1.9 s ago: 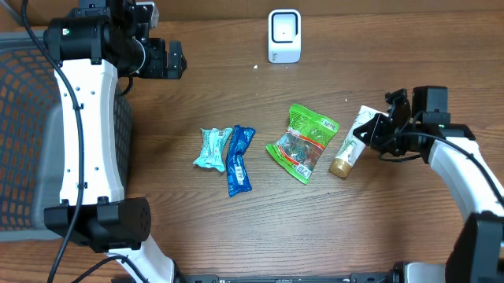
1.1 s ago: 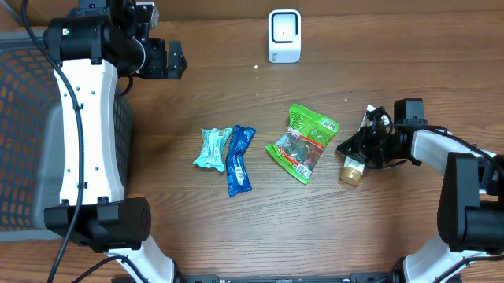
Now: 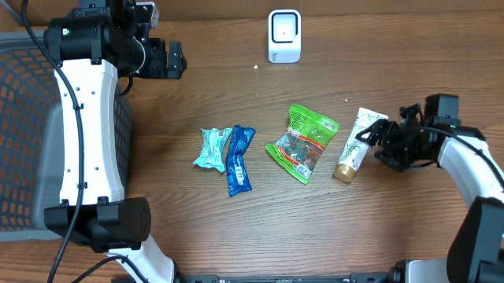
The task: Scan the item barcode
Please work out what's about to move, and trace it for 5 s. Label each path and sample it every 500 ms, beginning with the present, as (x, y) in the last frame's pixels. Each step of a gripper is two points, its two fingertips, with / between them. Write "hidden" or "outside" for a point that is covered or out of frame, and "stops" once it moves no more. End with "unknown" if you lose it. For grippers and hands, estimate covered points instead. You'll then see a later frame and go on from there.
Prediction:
white tube with gold cap: (359, 142) (358, 141) (364, 144) (375, 152) (372, 152) (360, 147) (357, 144) (352, 142) (346, 140) (343, 133) (340, 126)
green snack bag: (303, 142) (303, 142) (303, 142) (303, 142) (303, 142) (303, 142) (303, 142) (303, 142) (301, 139) (289, 125) (276, 110)
robot's right gripper: (356, 139)/(373, 154) (354, 149)/(362, 155) (356, 153)/(357, 154) (378, 147)/(378, 148) (371, 157)/(377, 157) (332, 149)/(352, 150) (360, 115)/(377, 123) (363, 164)/(363, 164) (335, 162)/(338, 163) (313, 134)/(319, 135) (321, 108)/(347, 100)

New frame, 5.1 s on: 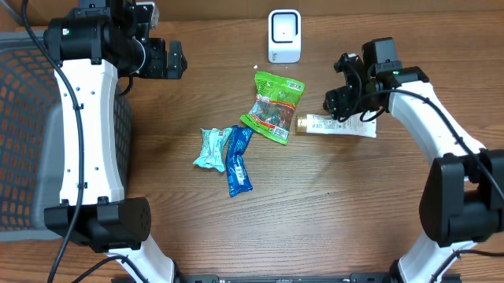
white tube with gold cap: (339, 125) (344, 140) (346, 158) (344, 156) (334, 143) (330, 139) (312, 129) (290, 120) (294, 103) (304, 62) (310, 17)
robot's right gripper: (325, 108)/(349, 100) (345, 131)/(364, 133) (336, 149)/(359, 153) (332, 155)/(352, 154) (330, 142)/(338, 146) (328, 133)/(329, 133) (323, 119)/(324, 119) (282, 126)/(283, 125) (284, 115)/(285, 115) (302, 60)/(303, 60) (308, 11)/(309, 10)

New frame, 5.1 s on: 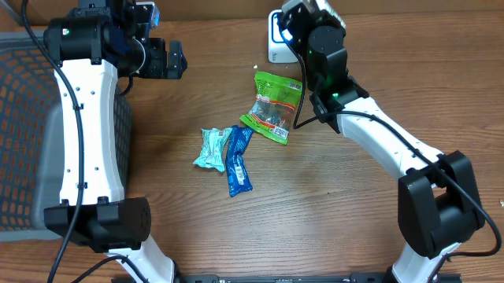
white tube with gold cap: (311, 8) (298, 14) (293, 24) (308, 22) (304, 22) (305, 29) (333, 58) (385, 92) (443, 119) (461, 135) (468, 144)
robot's right gripper: (310, 1)/outside (296, 26)/(297, 25) (294, 27)/(294, 26) (312, 25)/(313, 24) (306, 26)/(307, 25) (303, 38)/(304, 37) (335, 51)/(336, 51) (405, 86)/(406, 87) (453, 121)/(454, 123) (468, 103)/(474, 136) (399, 75)/(416, 101)

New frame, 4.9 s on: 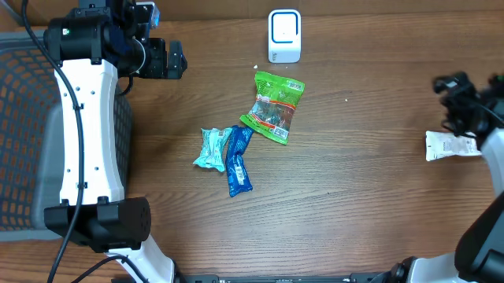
green snack bag: (274, 107) (274, 107) (274, 107) (271, 106) (279, 127) (283, 138) (283, 138) (283, 140) (305, 150) (312, 152) (313, 161)
robot's right gripper: (426, 77)/(441, 107) (307, 85)/(328, 102) (292, 100)/(307, 115) (280, 115)/(284, 119) (293, 144)/(295, 146) (284, 123)/(315, 118) (281, 122)/(305, 101) (289, 133)/(299, 125) (321, 148)/(324, 149) (324, 122)/(342, 125) (304, 127)/(318, 118)

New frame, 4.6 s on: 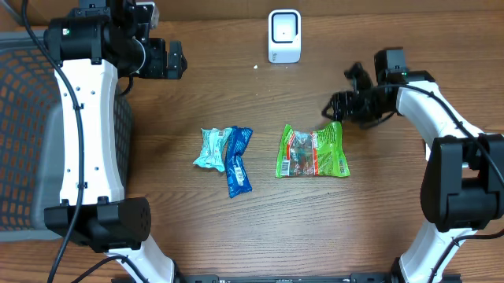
green snack bag: (312, 152) (314, 163) (315, 174) (311, 181) (305, 187) (305, 183) (314, 150) (312, 150) (311, 149) (309, 154) (307, 155)
robot's right gripper: (322, 112)/(341, 111) (307, 132)/(320, 125) (318, 158)/(339, 157) (301, 152)/(324, 151) (298, 170)/(303, 170) (308, 154)/(308, 154) (307, 133)/(330, 135) (293, 135)/(321, 131) (300, 136)/(315, 135) (300, 144)/(316, 143) (299, 152)/(322, 150)

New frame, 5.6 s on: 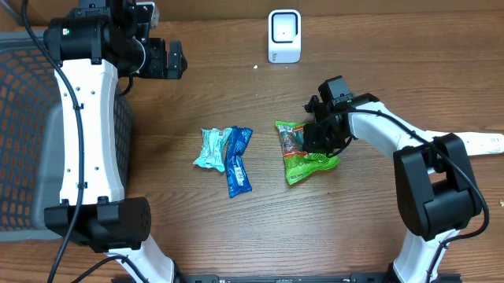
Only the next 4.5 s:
green snack bag: (306, 151) (298, 151) (306, 134) (313, 117) (318, 107) (306, 70) (306, 40) (308, 18) stops
robot's right gripper: (305, 150)/(306, 150) (298, 144)/(298, 144) (299, 126)/(299, 126) (315, 114)/(315, 114) (320, 108)/(320, 108) (308, 69)/(308, 69) (312, 20)/(312, 20) (309, 17)/(309, 17) (308, 18)/(308, 18) (309, 24)/(309, 24)

